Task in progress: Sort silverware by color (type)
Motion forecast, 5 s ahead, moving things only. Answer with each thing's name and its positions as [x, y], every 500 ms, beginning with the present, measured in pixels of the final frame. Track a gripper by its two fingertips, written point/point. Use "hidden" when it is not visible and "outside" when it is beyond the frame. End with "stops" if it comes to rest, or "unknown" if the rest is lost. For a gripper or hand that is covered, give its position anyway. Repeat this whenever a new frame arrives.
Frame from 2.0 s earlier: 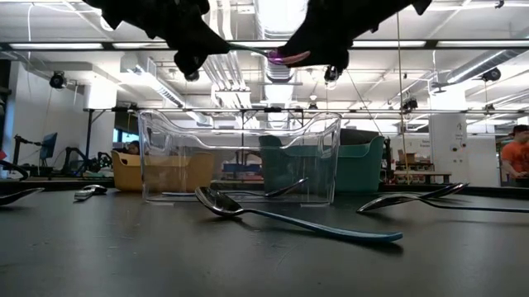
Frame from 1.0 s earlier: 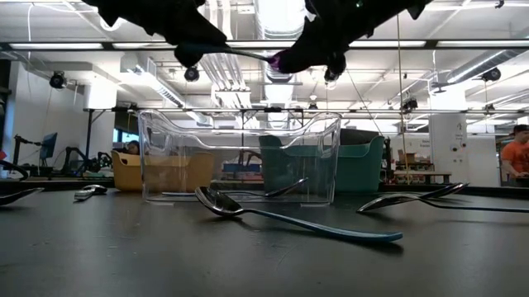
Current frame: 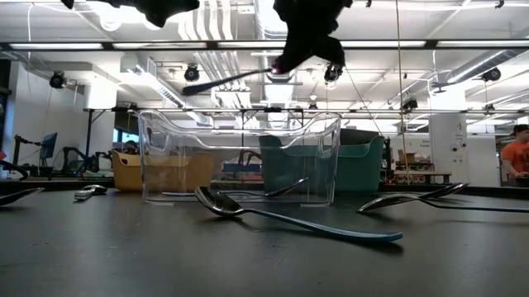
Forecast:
purple spoon with blue handle: [242, 76] [244, 96] [235, 128] [229, 137] [225, 141] [224, 144] [225, 146] [226, 151] [226, 157] [235, 178] [241, 190]
robot's left gripper: [196, 5]/outside [191, 7]/[189, 1] [191, 11]/[189, 6] [190, 11]/[188, 7] [190, 11]/[188, 7] [188, 10]/[186, 6] [185, 6]/[182, 1] stops
robot's right gripper: [283, 70]/[283, 70] [290, 80]/[290, 80] [278, 103]/[278, 103] [273, 117]/[273, 118] [268, 121]/[268, 121] [268, 124]/[268, 124] [267, 126]/[267, 126] [266, 133]/[266, 133] [266, 137]/[266, 137] [262, 136]/[266, 138] [262, 136]/[265, 138]

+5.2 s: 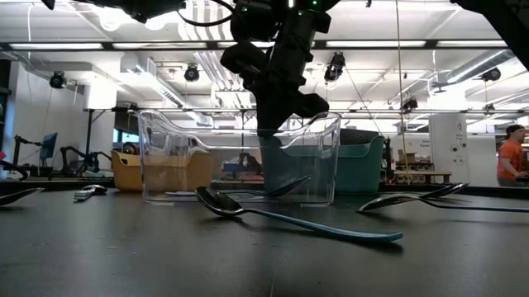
robot's left gripper: [183, 7]/[181, 3] [183, 5]/outside [180, 26]/[178, 16] [185, 28]/[183, 16] [196, 23]/[195, 10] [201, 19]/[200, 6] stops
robot's right gripper: [262, 134]/[265, 136] [269, 97]/[271, 99] [271, 71]/[272, 73] [289, 55]/[290, 57] [331, 62]/[331, 64] [402, 94]/[399, 96] [454, 151]/[451, 153] [458, 165]/[444, 172] [484, 224]/[466, 223] [489, 249]/[471, 243] [490, 250]/[472, 244]

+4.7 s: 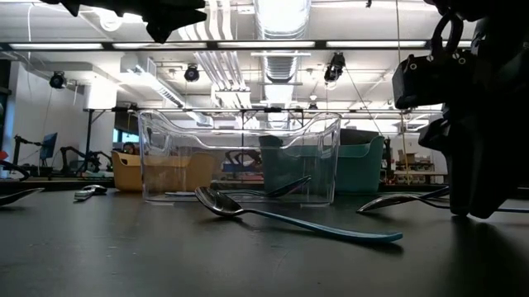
silver spoon with blue handle: [450, 205] [450, 205] [436, 142] [418, 62] [375, 13] [316, 6] [288, 4] [275, 6] [270, 7] [269, 8] [264, 7]
robot's left gripper: [204, 17]/[202, 7] [204, 17]/[202, 6] [204, 17]/[202, 7] [205, 11]/[203, 0] [210, 16]/[209, 6] [211, 12]/[209, 1] outside outside outside outside outside
robot's right gripper: [490, 249]/[472, 243] [489, 250]/[473, 244] [478, 238]/[477, 238] [454, 100]/[454, 101] [358, 8]/[358, 8] outside outside outside outside outside outside

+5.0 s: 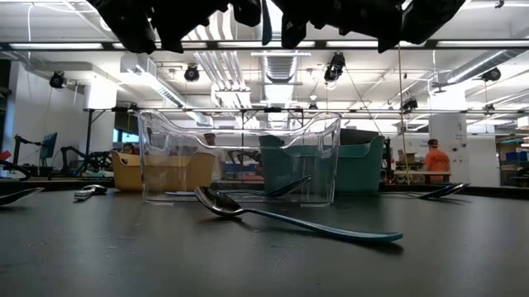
silver spoon with blue handle: [264, 7] [257, 7] [245, 13] [226, 56] [206, 83] [190, 91] [174, 96] [170, 100] [173, 101] [180, 90] [180, 76]
robot's left gripper: outside outside outside [242, 33]/[242, 33] [206, 78]/[206, 78] [195, 80]/[195, 80] [171, 78]/[171, 78] [167, 83]/[167, 83] [171, 88]/[171, 88] [178, 71]/[178, 71] [173, 58]/[173, 58]
robot's right gripper: outside outside [253, 9]/[251, 20] [257, 39]/[258, 47] [268, 62]/[270, 67] [269, 63]/[272, 66] [276, 75]/[279, 78] [278, 78]/[281, 80] [283, 80]/[286, 82] [255, 72]/[258, 74] [220, 59]/[223, 62]

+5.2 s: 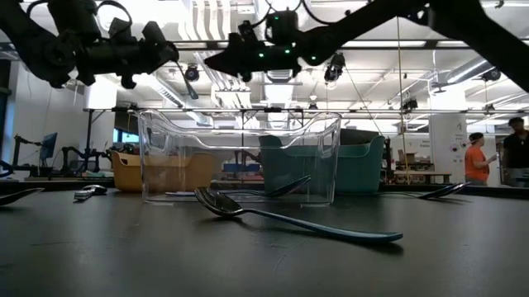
silver spoon with blue handle: [180, 70] [180, 69] [182, 67] [186, 69] [189, 75] [189, 83] [186, 91] [184, 101] stops
robot's left gripper: [173, 55]/[173, 55] [172, 51]/[172, 51] [177, 51]/[177, 51] [179, 50]/[179, 50] [178, 53]/[182, 49] [169, 37]/[174, 30] [163, 33]/[169, 25] [172, 71]/[176, 66] [169, 74]/[173, 70] [166, 82]/[168, 78] [162, 86]/[162, 86]
robot's right gripper: [205, 60]/[208, 63] [188, 65]/[192, 68] [181, 70]/[186, 72] [183, 71]/[184, 71] [186, 78]/[186, 78] [188, 88]/[188, 88] [177, 102]/[177, 102] [180, 108]/[180, 108] stops

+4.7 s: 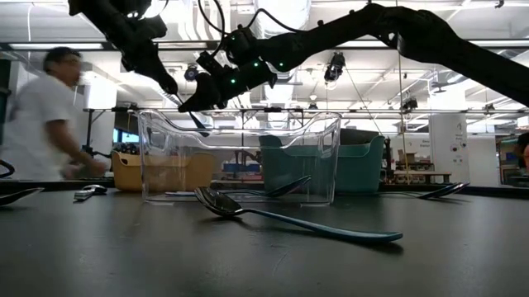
silver spoon with blue handle: [183, 106] [181, 105] [174, 125] [170, 131] [171, 139] [170, 146] [168, 153] [167, 160] [167, 160] [167, 160] hidden
robot's left gripper: [166, 84]/[167, 82] [158, 89]/[158, 89] [145, 105]/[145, 105] [147, 119]/[147, 119] [145, 132]/[145, 132] [142, 133]/[142, 133] [136, 145]/[136, 145] [137, 146]/[137, 146] [137, 146]/[137, 146] [137, 146]/[138, 146] [137, 145]/[142, 144]
robot's right gripper: [180, 107]/[180, 107] [179, 106]/[181, 106] [186, 102]/[189, 103] [214, 90]/[215, 91] [217, 87]/[217, 89] [213, 82]/[213, 84] [211, 82]/[210, 86] [209, 82]/[208, 85] [209, 86]/[209, 89] stops

